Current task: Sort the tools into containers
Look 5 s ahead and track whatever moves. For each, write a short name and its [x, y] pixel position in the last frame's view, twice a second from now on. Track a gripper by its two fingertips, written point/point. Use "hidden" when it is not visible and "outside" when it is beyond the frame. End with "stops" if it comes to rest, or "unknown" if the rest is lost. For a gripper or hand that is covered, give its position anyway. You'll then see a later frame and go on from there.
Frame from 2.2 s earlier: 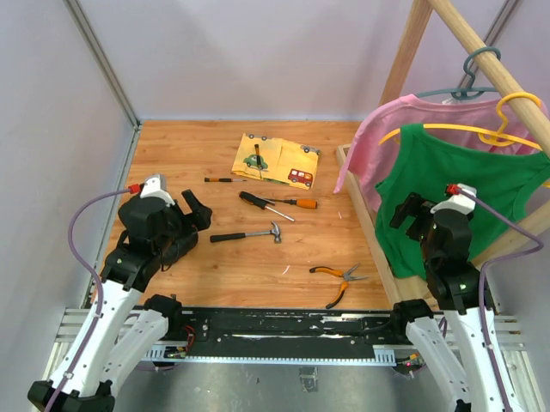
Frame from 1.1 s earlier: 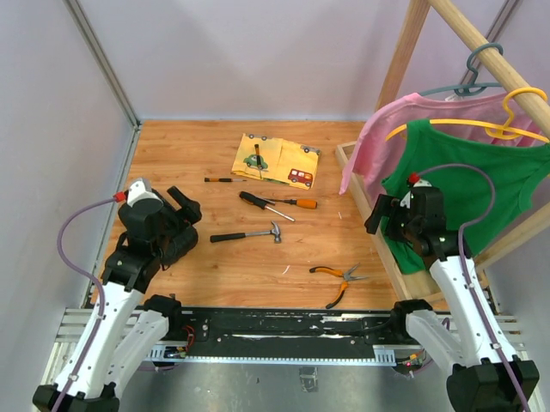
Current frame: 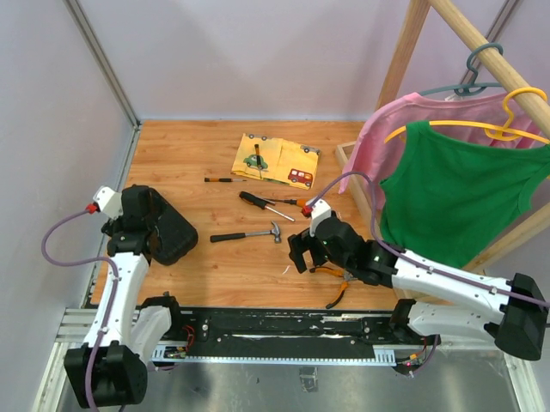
black tool case: [165, 226] [166, 223] [175, 216] [206, 212] [247, 211] [270, 207] [272, 207] [272, 207] [267, 215] [261, 225] [258, 227]
claw hammer: [247, 234] [247, 234] [251, 234] [266, 237] [284, 242] [291, 244] [295, 244] [295, 244] [296, 248] [298, 253] [298, 253]
black-handled screwdriver: [265, 205] [265, 205] [265, 205] [267, 204] [276, 198] [285, 187] [289, 185] [289, 185] [288, 187] stops
orange-handled screwdriver: [291, 202] [291, 202] [291, 202] [292, 201] [294, 196] [299, 189] stops
robot's left gripper: [134, 229]/[152, 203] [129, 239]/[142, 213] [145, 224]/[160, 202] [180, 215]/[200, 200] [224, 217]/[246, 208] [252, 222]/[274, 217] [228, 221]/[251, 212] [216, 230]/[239, 220] [218, 232]/[239, 222] [225, 231]/[246, 221] [224, 232]/[245, 223]
robot's right gripper: [290, 254]/[316, 237] [279, 252]/[303, 233] [279, 254]/[302, 234] [282, 250]/[306, 231] [292, 237]/[317, 223] [308, 233]/[334, 222] [296, 209]/[320, 201] [275, 196]/[296, 188] [277, 211]/[295, 203] [271, 241]/[288, 231] [276, 231]/[298, 222]

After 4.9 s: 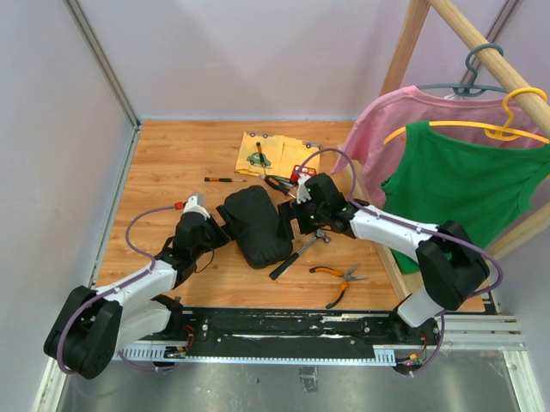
black tool case: [258, 227] [258, 227] [261, 225] [265, 224] [270, 222] [272, 221] [274, 220] [275, 219] [275, 218] [276, 215] [276, 213]
robot's left gripper: [225, 231]/[245, 222] [220, 238]/[240, 229] [220, 241]/[240, 232] [223, 240]/[242, 230] [231, 234]/[249, 223] [241, 230]/[257, 219] [251, 231]/[263, 220] [254, 230]/[264, 220] [253, 227]/[263, 218] [251, 223]/[263, 214] [249, 218]/[263, 210]
robot's right gripper: [277, 235]/[299, 225] [268, 219]/[287, 214] [270, 219]/[284, 218] [277, 218]/[287, 219] [287, 215]/[294, 218] [291, 215]/[297, 218] [293, 214]/[299, 218] [294, 214]/[300, 217] stops

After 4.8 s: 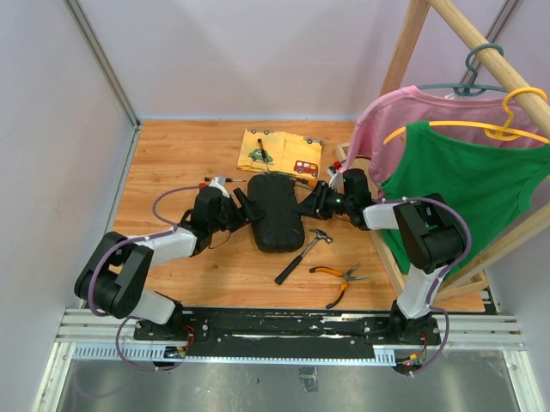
robot's left gripper: [250, 220]/[263, 211] [243, 218]/[258, 211] [241, 215]/[255, 210] [242, 214]/[251, 211] [228, 227]/[241, 223] [226, 223]/[244, 219] [229, 231]/[247, 226] [238, 232]/[256, 224] [245, 230]/[261, 220] [251, 225]/[266, 214] [255, 223]/[266, 212]
robot's right gripper: [296, 211]/[301, 214] [294, 210]/[299, 212] [295, 210]/[300, 212] [294, 210]/[299, 212] [295, 210]/[301, 212] [304, 210]/[316, 212] [293, 208]/[309, 208] [288, 207]/[303, 208] stops

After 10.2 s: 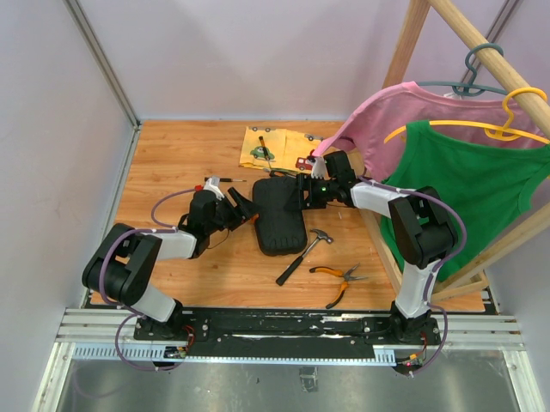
black tool case: [279, 216] [279, 216] [279, 216] [279, 216] [279, 216] [279, 216] [270, 217] [264, 219] stops
robot's left gripper: [252, 216]/[262, 207] [252, 216]/[259, 211] [250, 215]/[257, 210] [247, 215]/[254, 210] [242, 222]/[250, 216] [234, 220]/[247, 214] [232, 232]/[248, 225] [223, 235]/[236, 228] [216, 243]/[232, 233] [218, 238]/[233, 229] [222, 238]/[231, 232]
robot's right gripper: [286, 208]/[299, 208] [285, 208]/[299, 208] [285, 208]/[299, 208] [285, 208]/[299, 208] [285, 208]/[299, 208] [285, 207]/[299, 208] [269, 208]/[283, 204] [271, 203]/[289, 194] [256, 225]/[276, 205] [253, 230]/[272, 208] [252, 232]/[271, 209]

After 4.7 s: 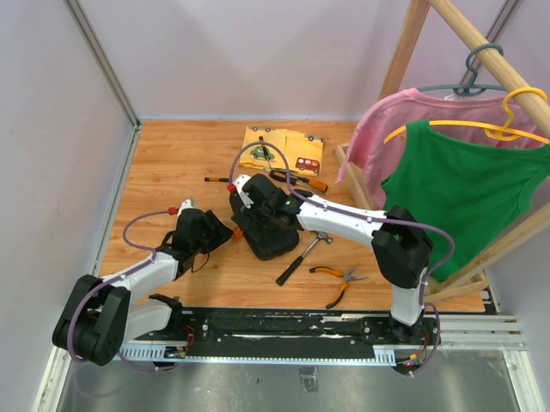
black tool case: [264, 219] [264, 219] [264, 219] [264, 219] [264, 219] [264, 219] [265, 218] [267, 215] [273, 211] [281, 206] [284, 206]
robot's left gripper: [218, 239]/[231, 231] [225, 236]/[232, 231] [229, 234]/[231, 233] [230, 234]/[231, 233] [230, 233]/[231, 232] [230, 233]/[231, 232] [231, 233]/[232, 232] [231, 234]/[232, 233] [231, 234]/[232, 233] [231, 234]/[232, 233] [228, 237]/[229, 236]
robot's right gripper: [252, 232]/[271, 209] [252, 232]/[271, 209] [252, 231]/[272, 209] [251, 232]/[271, 209] [245, 237]/[265, 214] [247, 243]/[266, 220] [251, 238]/[270, 216] [253, 232]/[273, 209] [270, 204]/[296, 184] [310, 191]/[339, 178] [312, 185]/[343, 173]

